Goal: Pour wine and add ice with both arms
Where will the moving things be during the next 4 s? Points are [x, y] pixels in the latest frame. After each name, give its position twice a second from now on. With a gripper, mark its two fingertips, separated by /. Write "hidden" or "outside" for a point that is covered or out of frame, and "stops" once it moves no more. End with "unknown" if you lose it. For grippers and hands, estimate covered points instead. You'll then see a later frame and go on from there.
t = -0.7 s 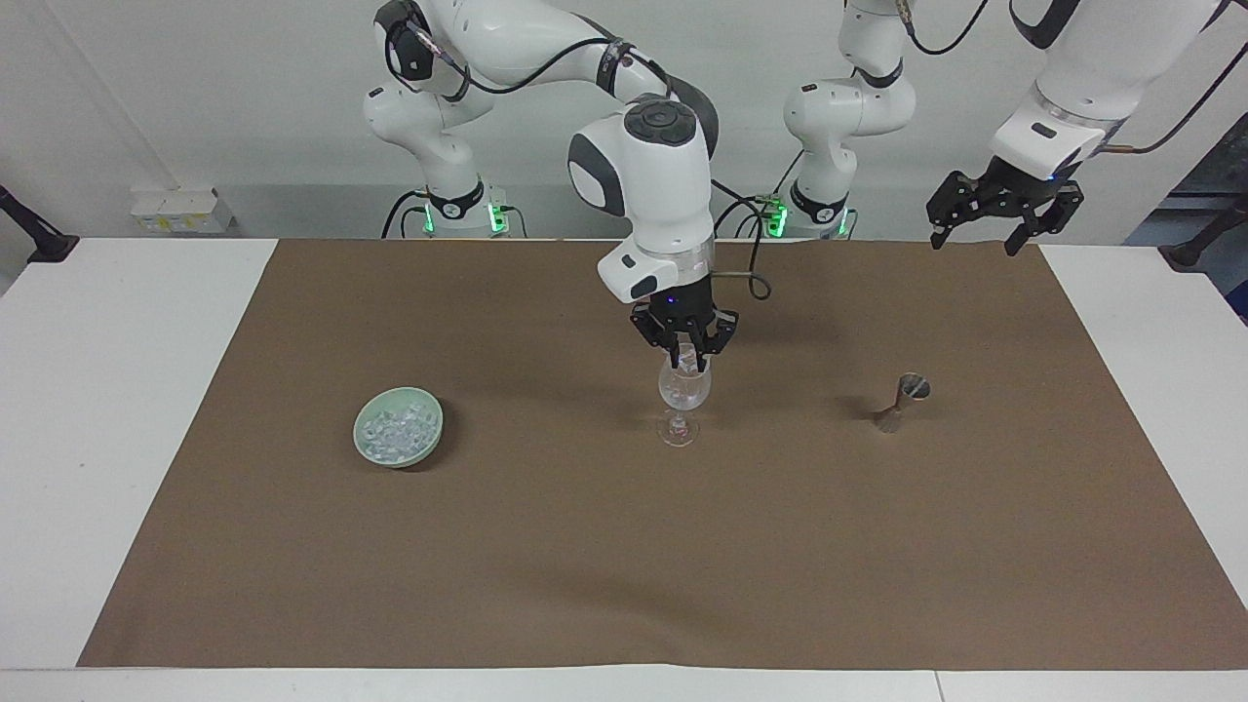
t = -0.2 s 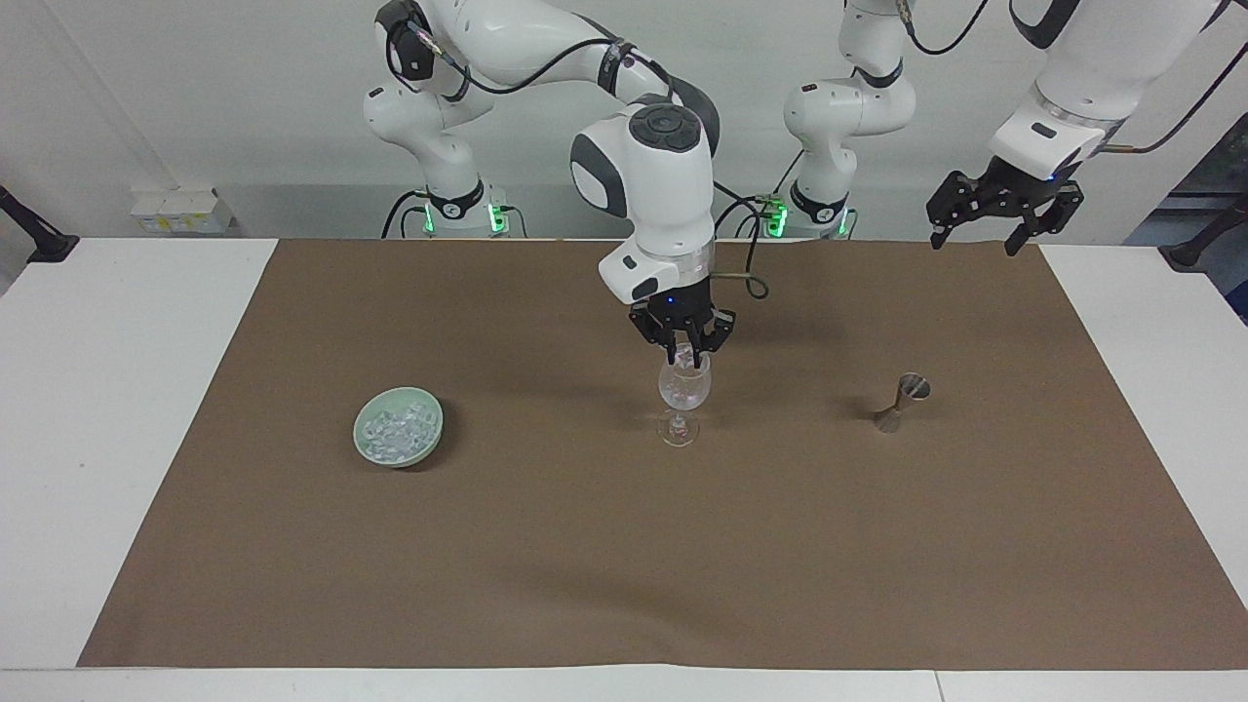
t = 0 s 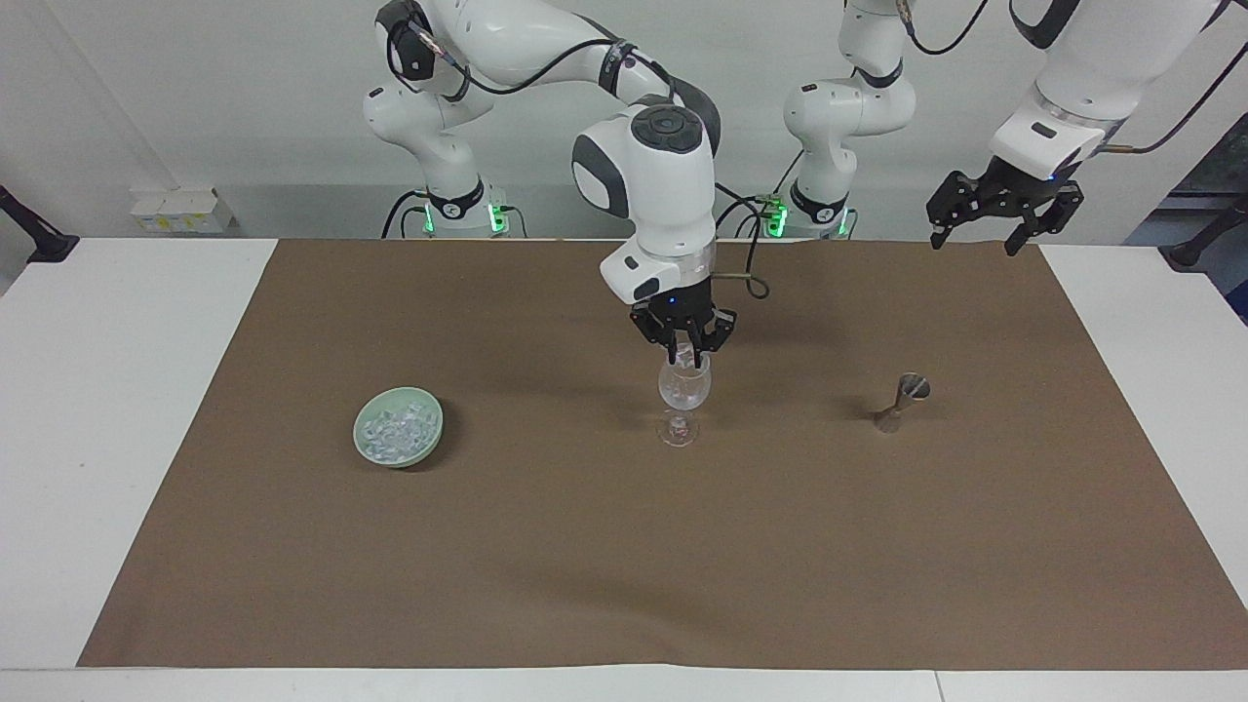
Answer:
clear ice cube: [684, 357] [683, 378] [683, 390] stops
robot's right gripper: [675, 360]/[696, 363] [670, 358]/[698, 363] [666, 356]/[696, 361] [640, 330]/[700, 340] [587, 321]/[651, 330] [439, 267]/[505, 278] [345, 256]/[412, 269] [340, 243]/[408, 254] [327, 225]/[399, 230]

